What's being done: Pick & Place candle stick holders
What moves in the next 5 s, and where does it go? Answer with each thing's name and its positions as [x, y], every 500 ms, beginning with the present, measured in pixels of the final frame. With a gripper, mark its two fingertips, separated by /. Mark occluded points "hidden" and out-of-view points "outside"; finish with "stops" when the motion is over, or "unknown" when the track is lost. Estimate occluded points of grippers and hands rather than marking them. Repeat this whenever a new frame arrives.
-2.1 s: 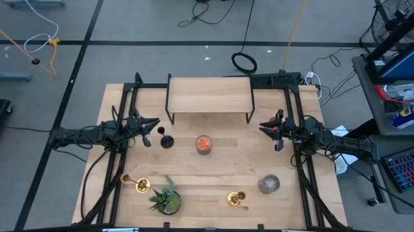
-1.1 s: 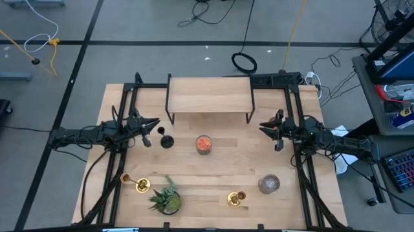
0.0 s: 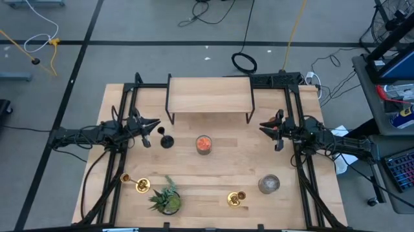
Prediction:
glass jar with orange candle: [272, 127] [272, 127] [272, 127] [272, 127] [272, 127] [272, 127] [272, 127] [272, 127] [271, 130] [258, 140] [234, 136]
robot's left gripper: [160, 120]/[160, 121] [160, 120]/[160, 122] [158, 116]/[161, 124] [157, 114]/[160, 123] [156, 114]/[160, 122] [156, 113]/[159, 122] stops
robot's right gripper: [259, 129]/[259, 126] [263, 123]/[263, 119] [258, 125]/[259, 121] [257, 125]/[259, 118] [254, 130]/[255, 123] [263, 137]/[264, 131] [273, 130]/[277, 125] [271, 131]/[275, 127] [270, 129]/[270, 129] [257, 142]/[257, 142] [236, 139]/[236, 139]

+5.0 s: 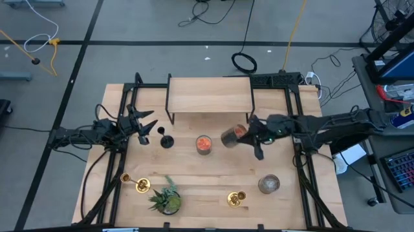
glass jar with orange candle: [234, 136] [234, 88] [243, 84] stops
robot's right gripper: [236, 139]/[236, 139] [234, 91]/[234, 91] [239, 84]/[239, 84] [237, 85]/[238, 84] [232, 84]/[234, 80] [221, 106]/[221, 99] [212, 134]/[212, 127] [213, 147]/[212, 140] [209, 153]/[207, 147] [208, 151]/[206, 146] [209, 149]/[209, 148]

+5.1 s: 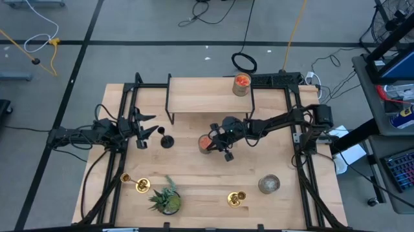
glass jar with orange candle: [206, 144] [217, 142] [222, 139] [219, 137] [217, 108] [221, 86] stops
robot's right gripper: [210, 149]/[210, 148] [222, 147]/[220, 143] [223, 144]/[223, 144] [225, 144]/[225, 144] [219, 115]/[219, 115] [220, 92]/[220, 92] [221, 93]/[221, 93] [219, 91]/[219, 90] [218, 91]/[218, 90] [218, 92]/[218, 89] [214, 90]/[214, 85]

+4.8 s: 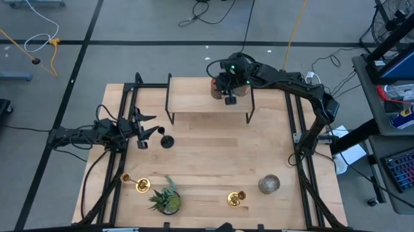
glass jar with grey candle: [268, 184] [268, 184] [268, 184] [268, 184] [268, 184] [268, 184] [267, 183] [264, 182] [257, 178] [237, 164] [221, 146]
robot's left gripper: [156, 117]/[159, 126] [157, 118]/[160, 127] [157, 118]/[159, 127] [157, 118]/[159, 127] [158, 118]/[159, 127] [159, 116]/[161, 126] [161, 115]/[163, 124] [160, 114]/[163, 123] [165, 118]/[166, 128] [177, 120]/[177, 130] [187, 120]/[185, 129]
robot's right gripper: [214, 89]/[214, 84] [219, 87]/[220, 81] [224, 93]/[226, 85] [222, 94]/[223, 85] [237, 115]/[238, 105] [267, 159]/[269, 151] [277, 173]/[280, 166] [273, 176]/[275, 170] [264, 168]/[264, 168] [237, 147]/[237, 147] [225, 139]/[225, 139]

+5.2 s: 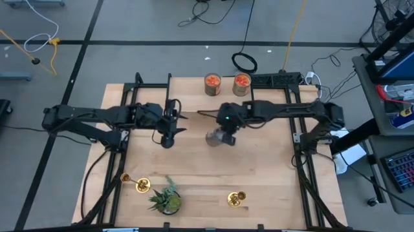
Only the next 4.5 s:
glass jar with grey candle: [217, 137] [214, 142] [215, 139] [219, 140] [219, 140] [219, 140] [218, 140] [215, 140] [211, 136] [208, 145]
robot's left gripper: [187, 118]/[186, 128] [188, 124]/[185, 134] [188, 125]/[186, 134] [188, 124]/[186, 134] [202, 134]/[199, 144] [217, 142]/[213, 150] [217, 139]/[214, 148] [212, 139]/[210, 146] [210, 142]/[210, 143] [204, 150]/[204, 150]
robot's right gripper: [223, 129]/[223, 129] [219, 133]/[219, 133] [218, 130]/[218, 130] [216, 131]/[216, 128] [227, 131]/[227, 128] [234, 140]/[234, 137] [227, 140]/[227, 137] stops

